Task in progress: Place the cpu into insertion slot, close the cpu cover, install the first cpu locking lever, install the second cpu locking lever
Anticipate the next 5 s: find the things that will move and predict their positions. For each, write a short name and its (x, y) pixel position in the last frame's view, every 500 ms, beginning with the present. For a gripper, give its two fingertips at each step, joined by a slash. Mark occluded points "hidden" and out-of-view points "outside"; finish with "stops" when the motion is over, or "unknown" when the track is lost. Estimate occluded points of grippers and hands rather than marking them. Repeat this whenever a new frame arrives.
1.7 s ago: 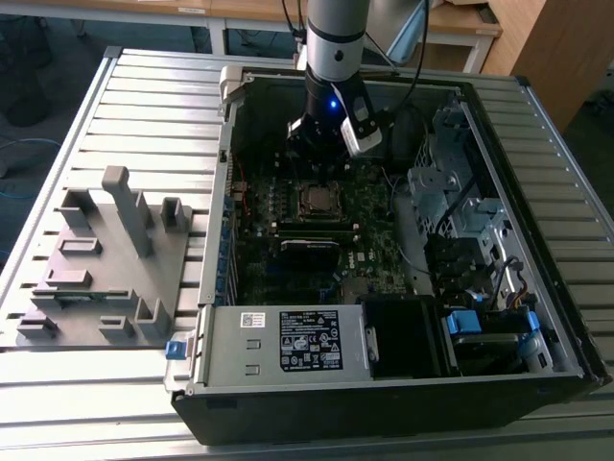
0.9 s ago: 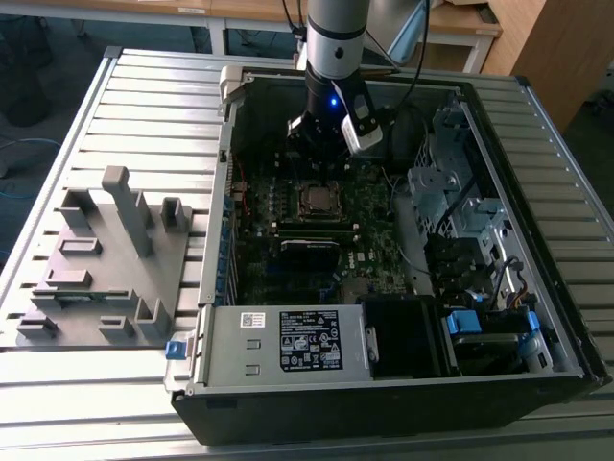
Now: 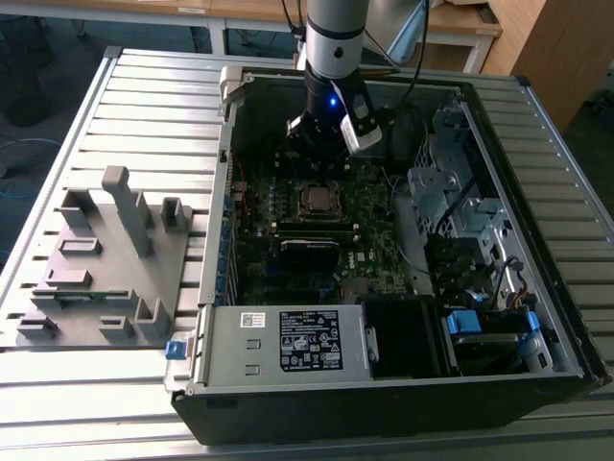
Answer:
black robot gripper: (319, 173)/(323, 173) (316, 173)/(320, 173) (314, 172)/(319, 172) (314, 171)/(319, 171) (314, 169)/(319, 169) (314, 166)/(319, 166) (315, 164)/(319, 164) (310, 164)/(315, 164) (301, 164)/(306, 164) (295, 164)/(300, 164) (292, 164)/(297, 164)

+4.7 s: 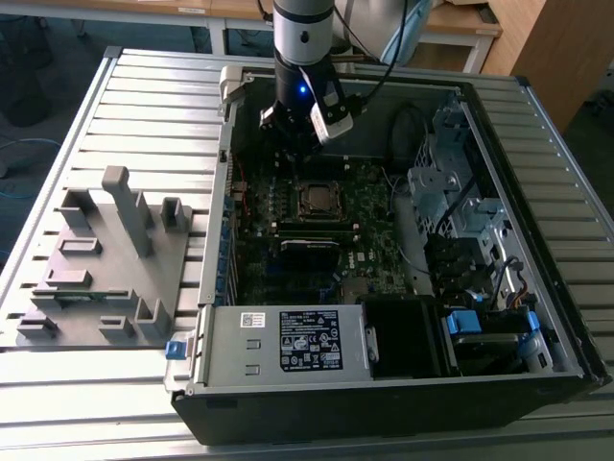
black robot gripper: (293, 164)/(297, 164) (291, 164)/(296, 164) (290, 164)/(294, 164) (288, 163)/(293, 163) (286, 163)/(291, 163) (283, 163)/(288, 163) stops

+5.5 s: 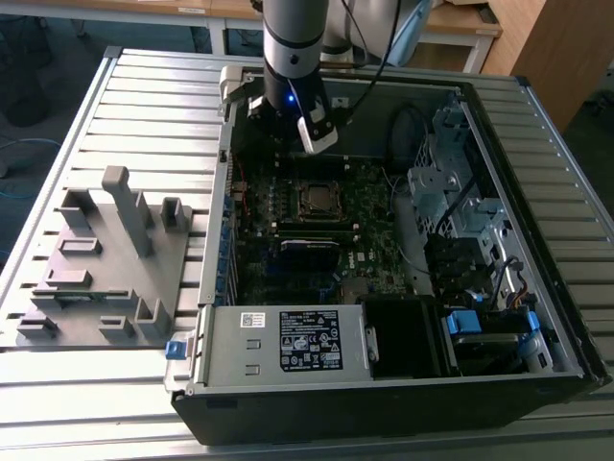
metal cpu locking lever: (296, 167) (303, 166) (309, 168) (315, 170) stops
black robot gripper: (284, 160)/(289, 160) (294, 160)/(299, 160) (301, 160)/(306, 160) (305, 161)/(310, 161) (307, 162)/(311, 162) (307, 163)/(312, 163) stops

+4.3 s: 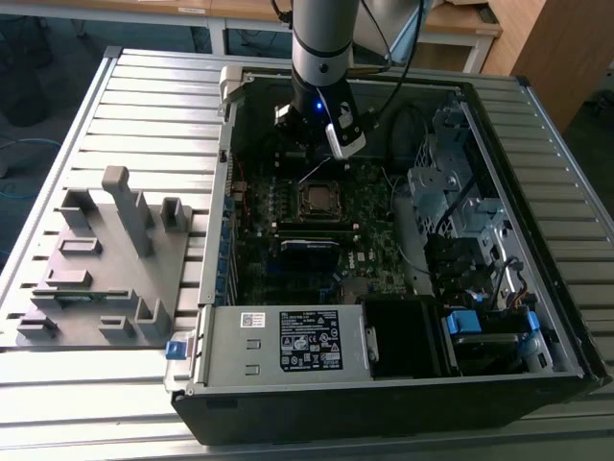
black robot gripper: (308, 165)/(313, 165) (310, 166)/(314, 166) (311, 167)/(316, 167) (313, 168)/(318, 168) (314, 169)/(319, 169) (315, 169)/(320, 169) (317, 169)/(322, 169) (319, 170)/(324, 170) stops

